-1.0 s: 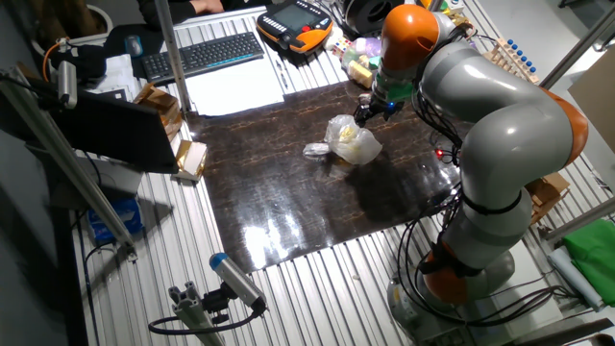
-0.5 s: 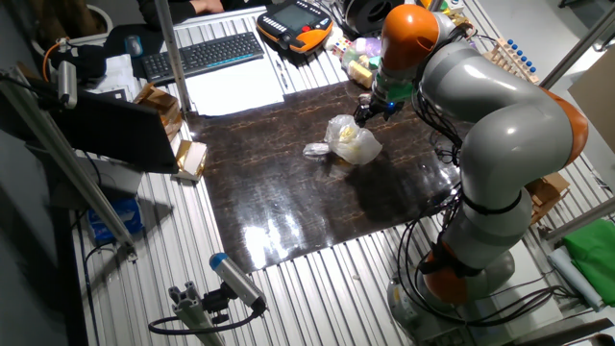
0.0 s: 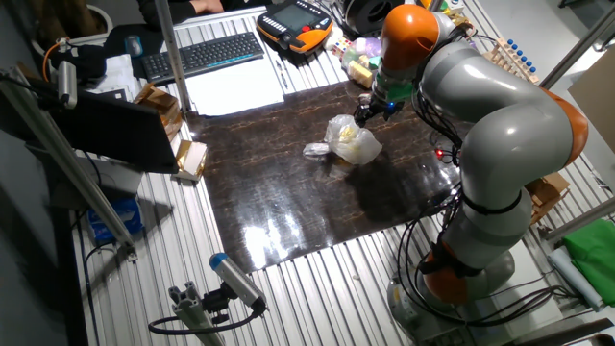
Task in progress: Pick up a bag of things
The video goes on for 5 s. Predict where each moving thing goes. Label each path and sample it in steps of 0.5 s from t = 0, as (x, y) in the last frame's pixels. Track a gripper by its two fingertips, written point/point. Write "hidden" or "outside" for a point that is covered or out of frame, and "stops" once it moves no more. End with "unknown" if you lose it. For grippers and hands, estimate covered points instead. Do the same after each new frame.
gripper: (360, 125)/(384, 119) (362, 126)/(381, 119) (369, 126)/(374, 123) (372, 124)/(372, 124) (372, 124)/(372, 124) (371, 125)/(371, 125) (371, 125)/(371, 125) (355, 122)/(366, 121) (340, 117)/(361, 120) (335, 117)/(359, 124) (332, 125)/(355, 131)

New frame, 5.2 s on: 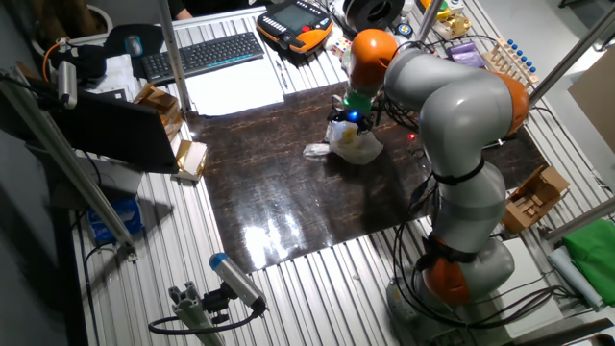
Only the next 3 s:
white plastic bag of items: (350, 142) (349, 144) (349, 146) (349, 145) (351, 139) (357, 131) (362, 126)
gripper: (333, 126)/(356, 133) (332, 133)/(352, 138) (337, 137)/(346, 138) (342, 136)/(342, 136) (343, 130)/(344, 130) (347, 121)/(347, 121) (355, 116)/(355, 116)

